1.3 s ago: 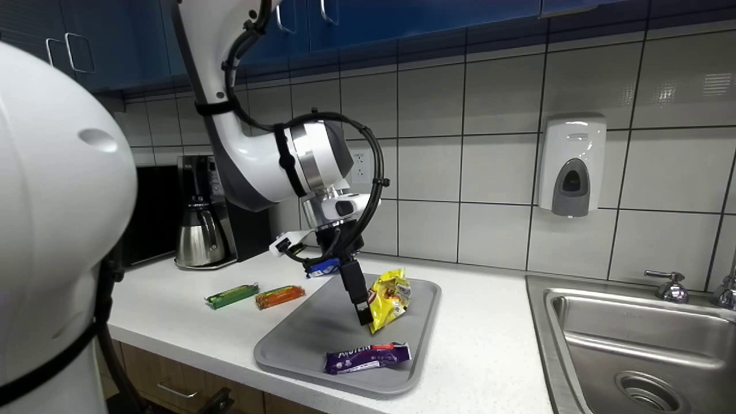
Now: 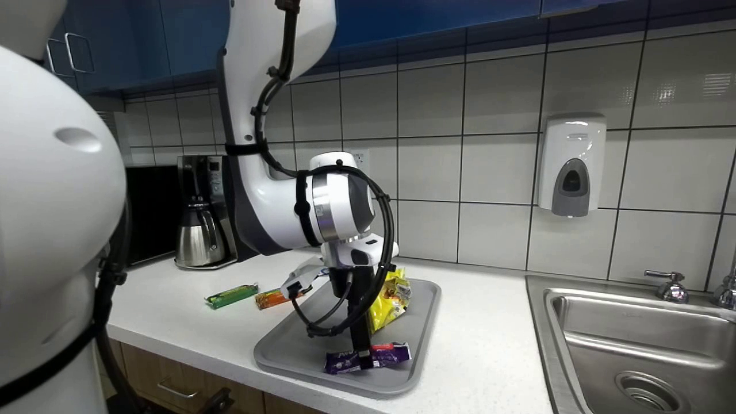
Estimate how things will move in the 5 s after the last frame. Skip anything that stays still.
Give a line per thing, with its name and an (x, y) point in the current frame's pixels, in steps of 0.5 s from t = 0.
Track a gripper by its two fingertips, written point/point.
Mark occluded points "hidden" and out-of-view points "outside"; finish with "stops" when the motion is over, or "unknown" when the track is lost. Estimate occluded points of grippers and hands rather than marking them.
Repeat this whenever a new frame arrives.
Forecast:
purple protein bar: (368, 358) (367, 355) (367, 348) (371, 333) (380, 318) (401, 318) (432, 323) (462, 330) (485, 345) (490, 360) (491, 364)
gripper: (368, 366)/(364, 340) (372, 367)/(370, 348) (373, 357)/(372, 351) (375, 339)/(374, 335) (385, 322)/(384, 318) (407, 325)/(406, 320) (439, 329)/(437, 324) (470, 339)/(468, 333) (493, 354)/(490, 348) (497, 369)/(494, 363) (503, 376)/(492, 354)

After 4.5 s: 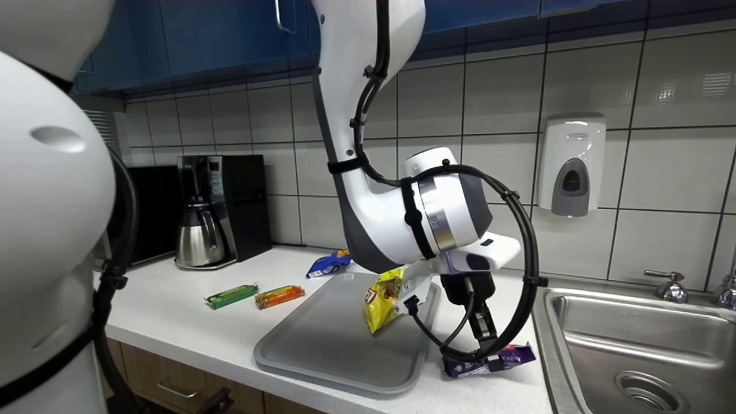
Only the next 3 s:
gripper: (497, 370)/(494, 364) (503, 376)/(492, 353) (503, 366)/(486, 335) (482, 338)/(464, 312) (453, 314)/(434, 292) (426, 298)/(408, 278) (399, 283)/(381, 265)

